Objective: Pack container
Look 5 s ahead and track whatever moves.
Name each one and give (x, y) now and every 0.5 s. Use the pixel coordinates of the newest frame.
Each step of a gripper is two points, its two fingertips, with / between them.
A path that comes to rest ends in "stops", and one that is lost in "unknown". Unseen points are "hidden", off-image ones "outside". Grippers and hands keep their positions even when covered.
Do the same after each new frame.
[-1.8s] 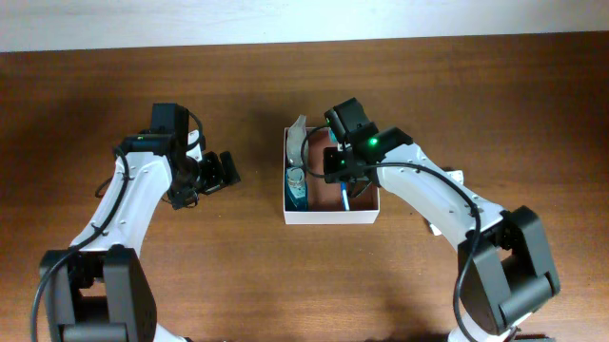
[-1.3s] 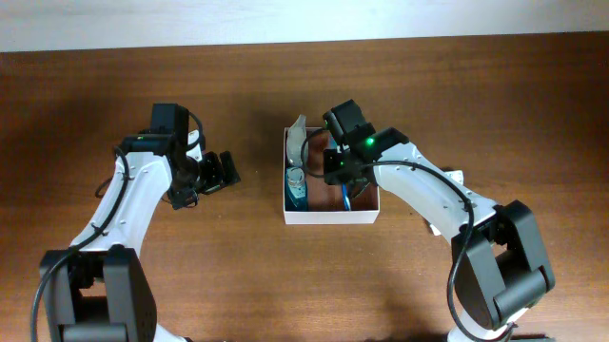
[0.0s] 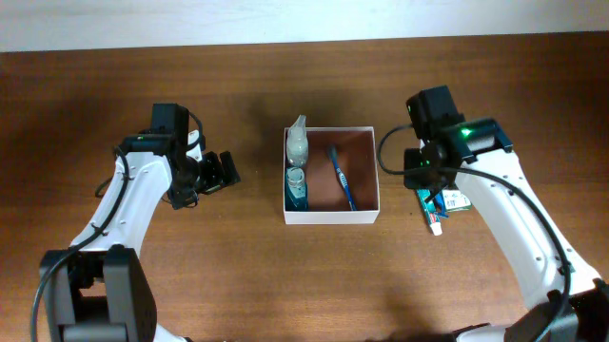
teal toothpaste tube: (426, 203) (426, 203) (426, 203) (426, 203) (423, 203) (418, 197) (406, 166) (371, 165) (342, 165) (338, 173) (335, 182)
robot's right gripper: (416, 177)/(438, 176) (405, 196)/(424, 194) (414, 202)/(434, 201) (411, 206)/(429, 205) (413, 210)/(425, 209) (419, 215)/(422, 214) (396, 164)/(400, 164) (344, 162)/(347, 162) (339, 170)/(342, 170) (334, 177)/(344, 176) (340, 168)/(354, 167)

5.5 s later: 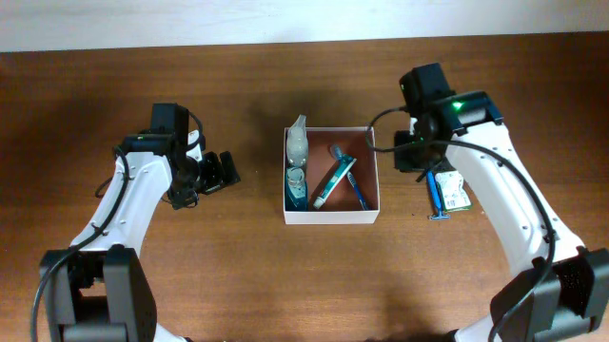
blue disposable razor: (435, 195) (435, 195) (435, 195) (434, 195) (429, 194) (432, 190) (387, 155) (351, 159) (337, 165) (338, 172) (342, 178)
robot's right gripper: (407, 163)/(423, 162) (420, 184)/(437, 184) (421, 199)/(437, 200) (419, 198)/(434, 199) (422, 202)/(428, 202) (427, 200)/(428, 200) (386, 162)/(387, 162) (339, 165)/(340, 165) (335, 172)/(335, 172) (335, 178)/(336, 178) (336, 181)/(336, 181)

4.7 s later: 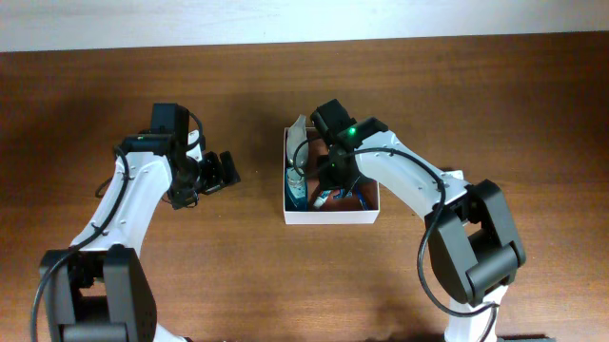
small green and white packet: (453, 191) (453, 191) (453, 191) (453, 191) (453, 191) (453, 191) (453, 191) (453, 191) (451, 185) (418, 165) (365, 159)
robot's right gripper: (336, 181)/(336, 180) (336, 180)/(338, 180) (332, 181)/(344, 180) (343, 166)/(356, 165) (404, 167)/(419, 168) (437, 187)/(469, 191) (432, 200)/(470, 204) (440, 203)/(456, 205) (436, 190)/(452, 193) (401, 167)/(417, 167) (351, 169)/(366, 168)

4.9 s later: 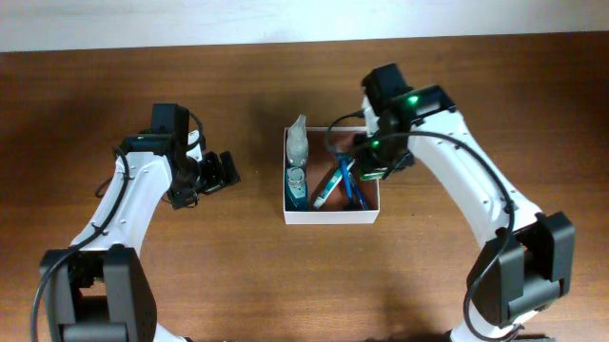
small green and white packet: (371, 159) (343, 161) (346, 172) (346, 176) (346, 179) stops
robot's right gripper: (359, 167)/(375, 166) (325, 168)/(340, 167) (332, 182)/(346, 181) (334, 183)/(348, 182) (331, 184)/(352, 182) (325, 182)/(357, 179) (326, 147)/(365, 142) (399, 171)/(459, 161) (523, 304)/(582, 277) outside outside

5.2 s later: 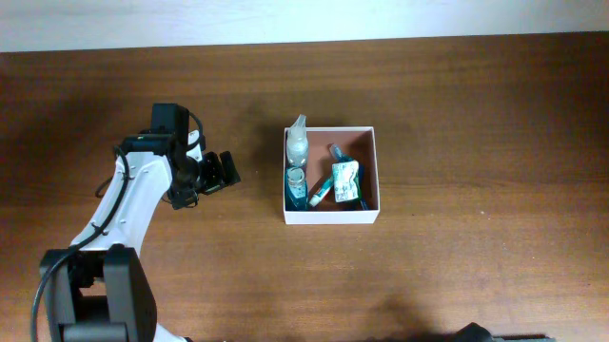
robot's right gripper: outside outside outside/(537, 306) (399, 276)/(436, 241) (381, 241)/(420, 222) (382, 234)/(422, 218) (373, 233)/(410, 216) (370, 235)/(407, 218) (370, 235)/(407, 218) (373, 232)/(411, 216) (420, 207)/(461, 208)

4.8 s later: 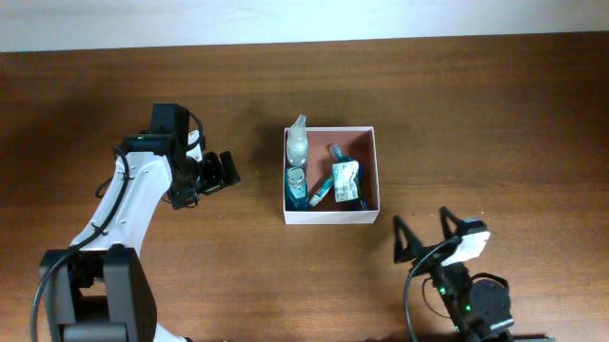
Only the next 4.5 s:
robot's left gripper: (200, 197)/(239, 179) (200, 197)/(239, 179) (200, 197)/(239, 179) (200, 197)/(239, 179) (200, 197)/(239, 179) (200, 197)/(239, 179) (196, 176)/(240, 161) (155, 199)/(210, 197) (139, 269)/(195, 274) (167, 233)/(215, 232)
robot's right gripper: (399, 216)/(439, 209) (427, 205)/(469, 208) (441, 203)/(482, 210) (436, 206)/(486, 207) stops

